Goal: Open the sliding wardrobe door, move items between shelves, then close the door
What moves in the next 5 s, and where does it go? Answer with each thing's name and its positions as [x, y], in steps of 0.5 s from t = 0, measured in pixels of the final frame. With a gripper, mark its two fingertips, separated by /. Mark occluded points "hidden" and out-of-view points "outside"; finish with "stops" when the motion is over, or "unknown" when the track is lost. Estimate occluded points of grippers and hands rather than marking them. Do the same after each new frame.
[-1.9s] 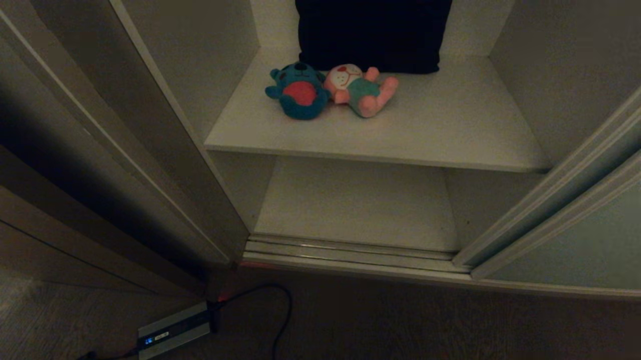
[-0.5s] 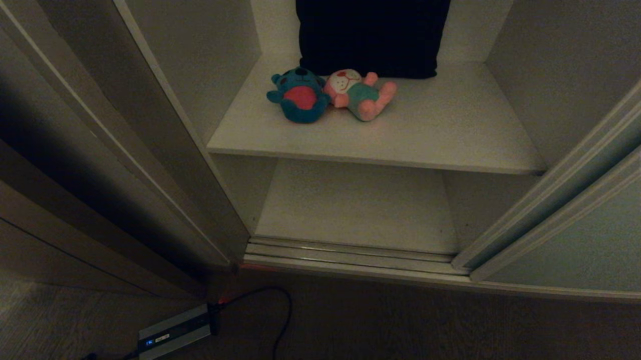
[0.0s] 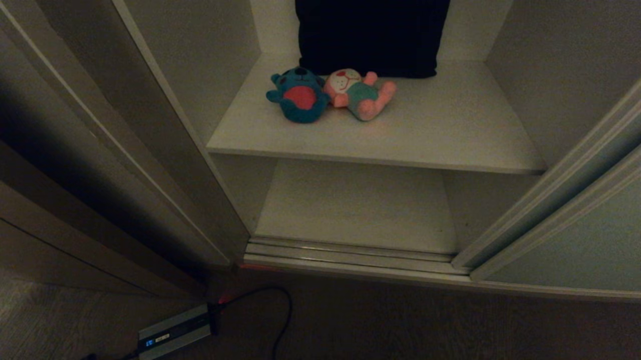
frosted sliding wardrobe door: [581, 239] [581, 239] [581, 239] [581, 239] [581, 239] [581, 239] [581, 239] [580, 238] [580, 236] [576, 227] [573, 213]
robot's right gripper: outside outside outside outside outside outside outside outside outside outside [607, 137]/[608, 137]

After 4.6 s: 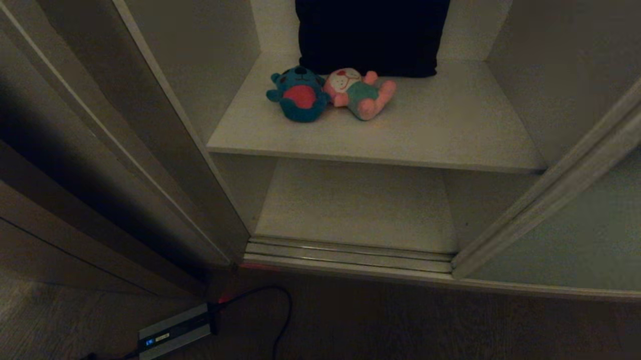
frosted sliding wardrobe door: [575, 225] [572, 210] [569, 194] [567, 184] [567, 184] [568, 187] [569, 193] [570, 196] [569, 194] [564, 182] [532, 160]
robot's right gripper: outside [594, 138]/[595, 138] [637, 91]/[638, 91] outside [623, 37]/[624, 38] outside outside outside outside [624, 30]/[625, 30] [516, 25]/[517, 25]

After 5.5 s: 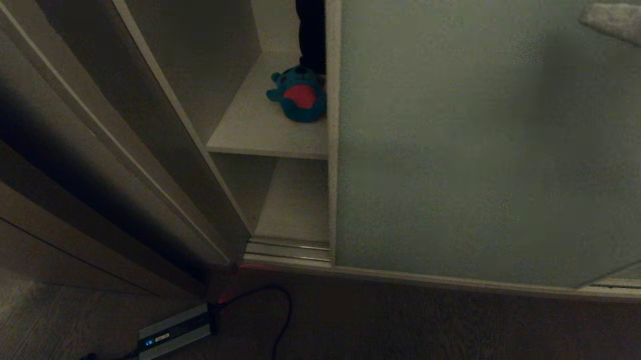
frosted sliding wardrobe door: [485, 140] [431, 132] [395, 126] [391, 125] [402, 127] [393, 125] [380, 123] [380, 123] [378, 123] stops

